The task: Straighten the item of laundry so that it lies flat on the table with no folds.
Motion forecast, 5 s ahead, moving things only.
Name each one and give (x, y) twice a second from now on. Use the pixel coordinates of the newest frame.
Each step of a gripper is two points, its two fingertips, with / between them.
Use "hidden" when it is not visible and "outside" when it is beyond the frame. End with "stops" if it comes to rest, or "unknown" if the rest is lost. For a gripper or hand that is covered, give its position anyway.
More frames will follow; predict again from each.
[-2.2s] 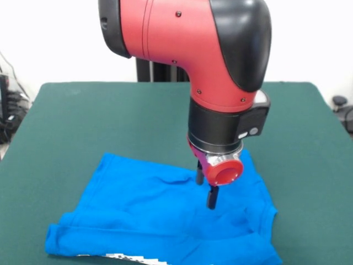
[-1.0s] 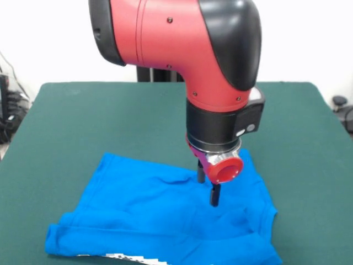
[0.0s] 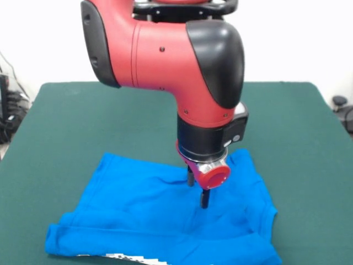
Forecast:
gripper: (202, 205)/(193, 189) (201, 210)/(192, 194) (201, 210)/(192, 194) (201, 209)/(192, 194) (206, 201)/(196, 185) (222, 174)/(212, 159) (235, 154)/(224, 139) (228, 167)/(217, 151) (213, 201)/(201, 184) (208, 217)/(195, 199) (197, 215)/(186, 197)

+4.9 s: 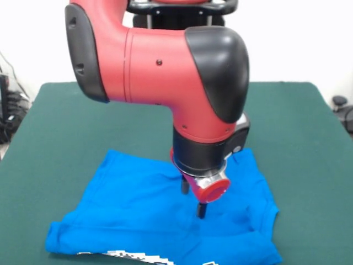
gripper: (199, 216)/(188, 198) (188, 210)/(179, 193) (187, 212)/(178, 195) (187, 212)/(178, 195) (188, 212)/(178, 195) (188, 212)/(178, 195) (189, 210)/(179, 194) (190, 208)/(180, 192) (189, 206)/(180, 191) (189, 198)/(179, 183) (189, 197)/(179, 183)

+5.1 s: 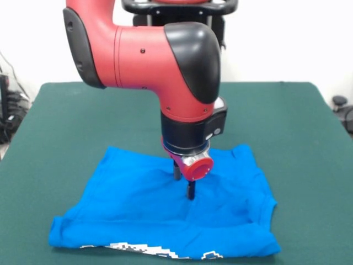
blue T-shirt: (172, 202) (174, 197) (178, 184) (181, 175) (183, 170) (183, 167) (186, 156) (188, 152) (188, 149) stops
gripper: (189, 197)/(179, 183) (189, 191)/(180, 177) (192, 180)/(183, 166) (196, 170)/(186, 156) (197, 163)/(188, 150) (197, 161)/(188, 148) (198, 150)/(189, 138) (200, 140)/(191, 128) (200, 131)/(191, 119) (201, 128)/(192, 115) (200, 125)/(191, 113)

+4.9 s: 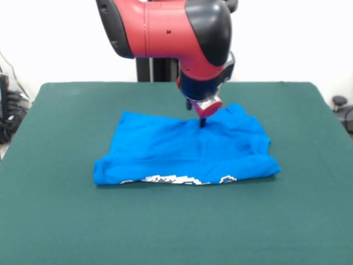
gripper: (200, 125)/(191, 112) (202, 131)/(193, 118) (213, 148)/(202, 135) (220, 173)/(208, 159) (223, 184)/(211, 170) (225, 184)/(212, 170) (234, 188)/(221, 174) (240, 217)/(226, 200) (239, 217)/(226, 199) stops

